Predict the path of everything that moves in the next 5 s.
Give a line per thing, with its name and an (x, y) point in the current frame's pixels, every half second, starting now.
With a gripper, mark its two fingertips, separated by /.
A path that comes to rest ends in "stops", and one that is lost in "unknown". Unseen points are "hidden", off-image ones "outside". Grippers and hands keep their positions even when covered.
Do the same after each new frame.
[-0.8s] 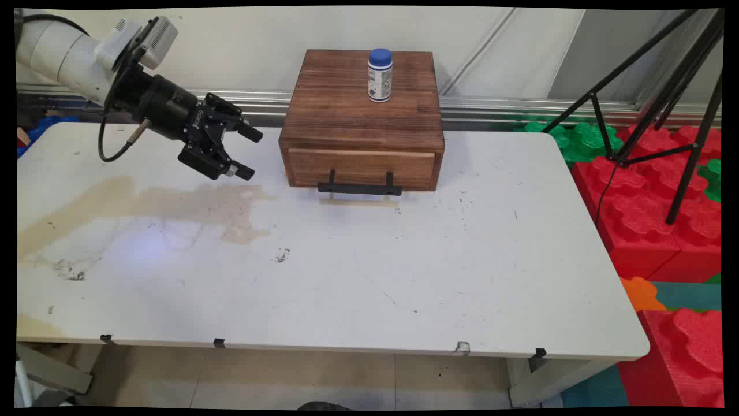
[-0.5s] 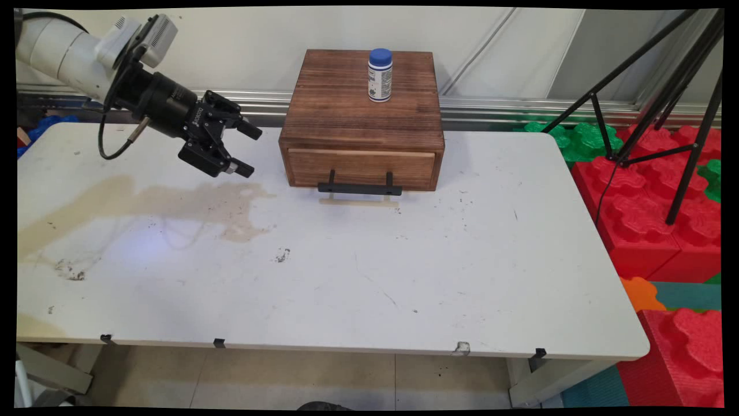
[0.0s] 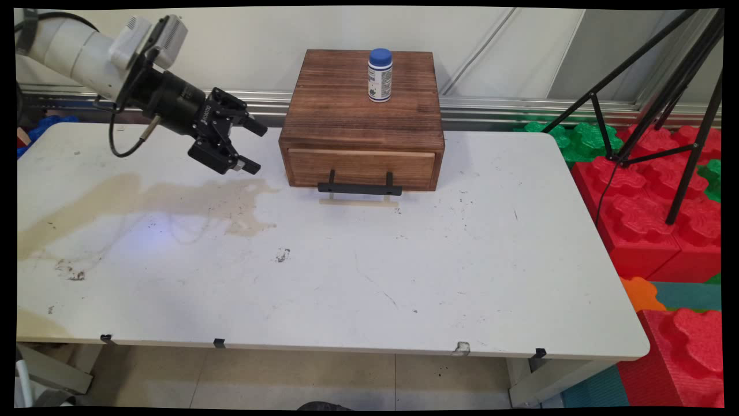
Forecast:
wooden drawer with black handle: (364, 136) (364, 136) (364, 136) (364, 136) (364, 136) (364, 136) (364, 136) (364, 138) (364, 144) (363, 153) (363, 164)
black two-finger gripper: (266, 132)/(257, 170) (285, 135)/(280, 173) (305, 147)/(302, 184) (325, 159)/(324, 196) (345, 171)/(346, 208) (352, 177)/(354, 214) (356, 181)/(358, 218) (358, 187)/(360, 225) (357, 195)/(359, 235) (355, 207)/(357, 249) (354, 221)/(354, 266)

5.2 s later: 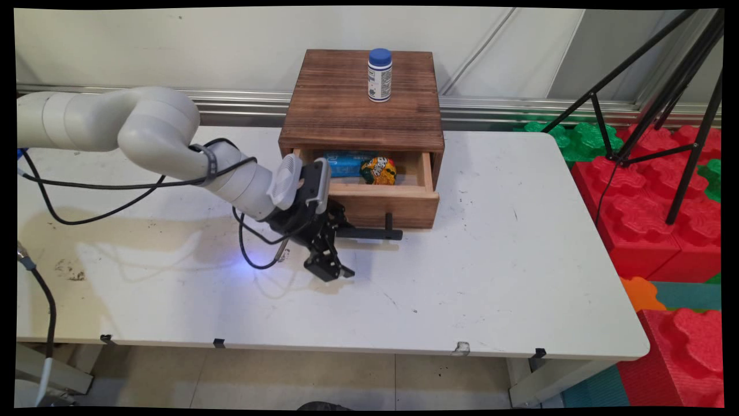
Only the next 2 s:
wooden drawer with black handle: (363, 169) (361, 181) (361, 195) (360, 206) (360, 218)
black two-finger gripper: (353, 228)/(353, 274) (352, 244)/(351, 294) (354, 263)/(349, 314) (355, 279)/(346, 333) (356, 295)/(344, 350)

